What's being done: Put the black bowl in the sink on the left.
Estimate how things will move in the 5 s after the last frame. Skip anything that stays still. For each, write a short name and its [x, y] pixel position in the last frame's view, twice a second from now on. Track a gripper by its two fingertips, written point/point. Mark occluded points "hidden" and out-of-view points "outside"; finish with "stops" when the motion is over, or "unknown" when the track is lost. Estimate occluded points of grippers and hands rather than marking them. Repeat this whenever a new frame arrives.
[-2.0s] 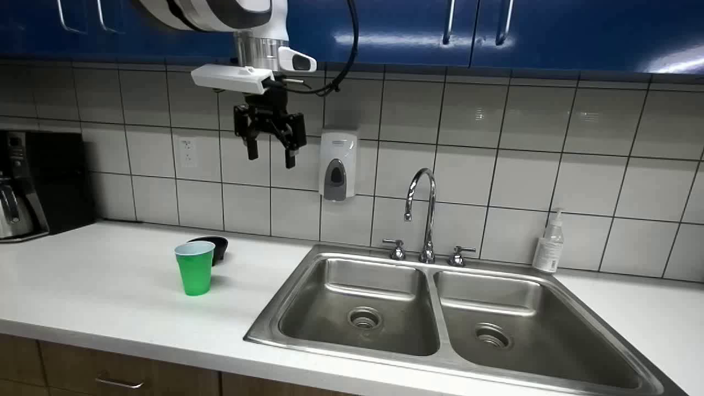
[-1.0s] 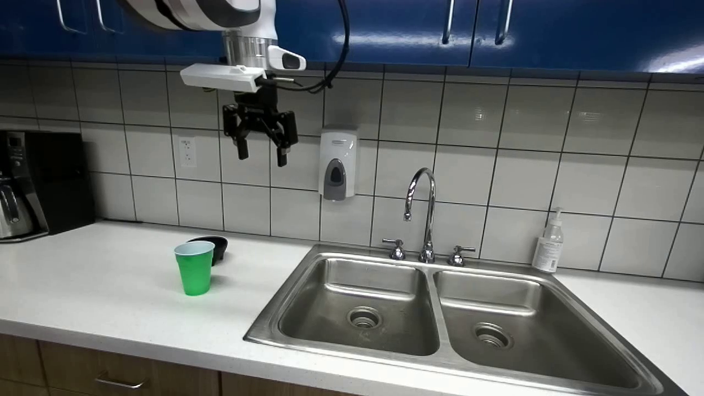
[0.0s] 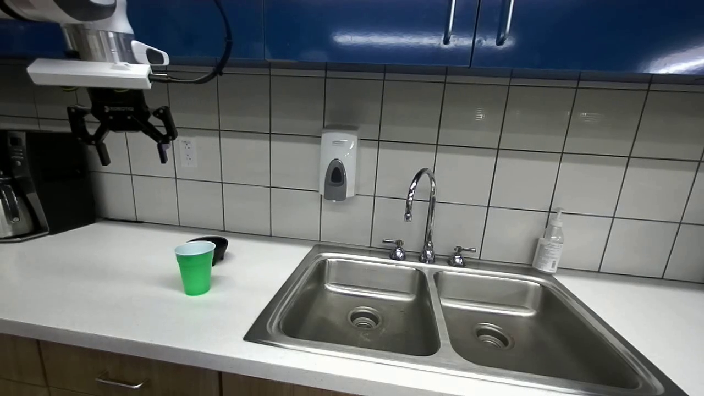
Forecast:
gripper: [164, 161]/[111, 164] [131, 171]/[74, 177] [122, 187]/[68, 195] [134, 201]/[86, 210] [151, 207]/[108, 217] [164, 214]/[124, 223] [176, 222]/[139, 230] [186, 228]/[150, 236] [193, 234]/[159, 242] [200, 241]/[167, 248] [202, 244]/[170, 251]

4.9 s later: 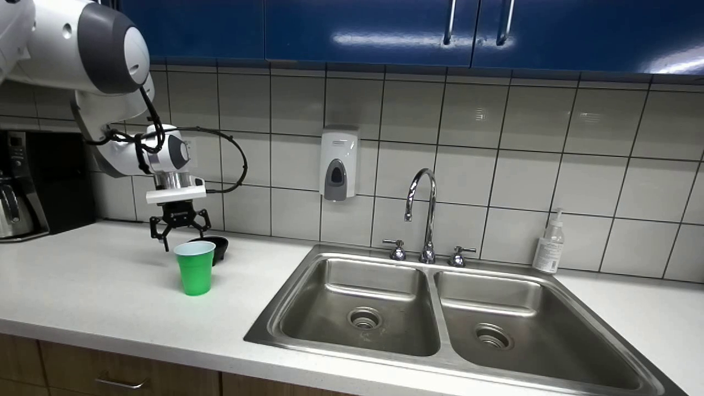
black bowl: [207, 250] [207, 250] [210, 250] [208, 249] [203, 235] [212, 227] [223, 220] [235, 213] [257, 218] [280, 224] [303, 230]
gripper: [201, 244]/[169, 251] [197, 248]/[178, 252] [189, 248]/[187, 249] [187, 248]/[185, 249] [182, 235]/[180, 236] [184, 219]/[181, 220] [197, 213]/[194, 214] [215, 211]/[213, 211] [238, 213]/[236, 213] [259, 219]/[256, 219] [283, 226]/[281, 227]

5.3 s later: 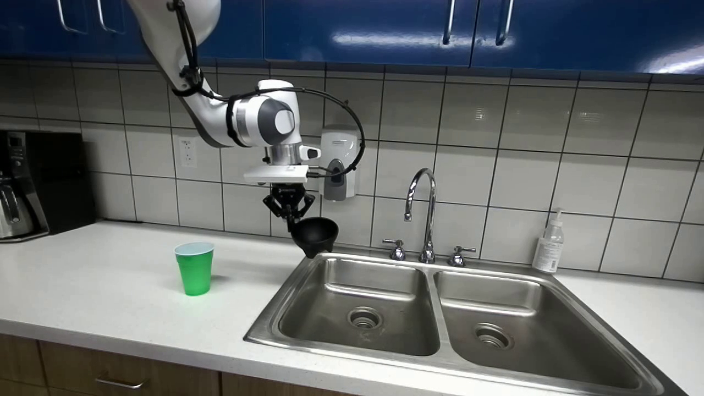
black bowl: [315, 235] [332, 247] [342, 265] [343, 281] [344, 297] [344, 312] [344, 324] [343, 334] [341, 340] stops
gripper: [294, 231]/[292, 231] [311, 241]/[308, 241] [320, 258]/[318, 258] [321, 274]/[318, 273] [323, 290]/[320, 290] [324, 304]/[322, 304] [323, 318]/[321, 317] [322, 327]/[320, 327] [322, 332]/[318, 331] [333, 330]/[309, 326] [341, 323]/[308, 317]

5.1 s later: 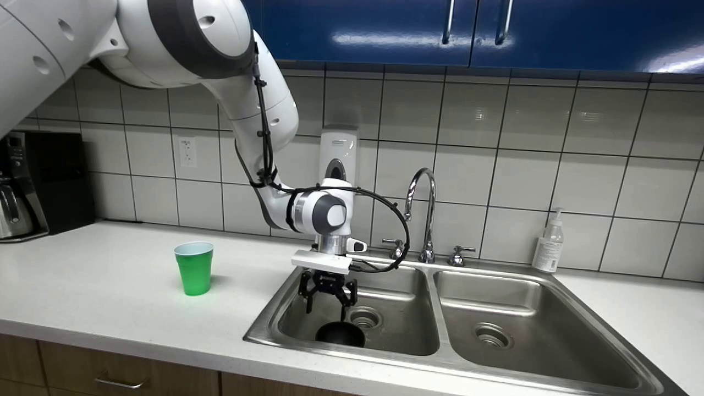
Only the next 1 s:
gripper: [342, 320]/[310, 315] [343, 299]/[311, 295] [336, 267]/[305, 264]

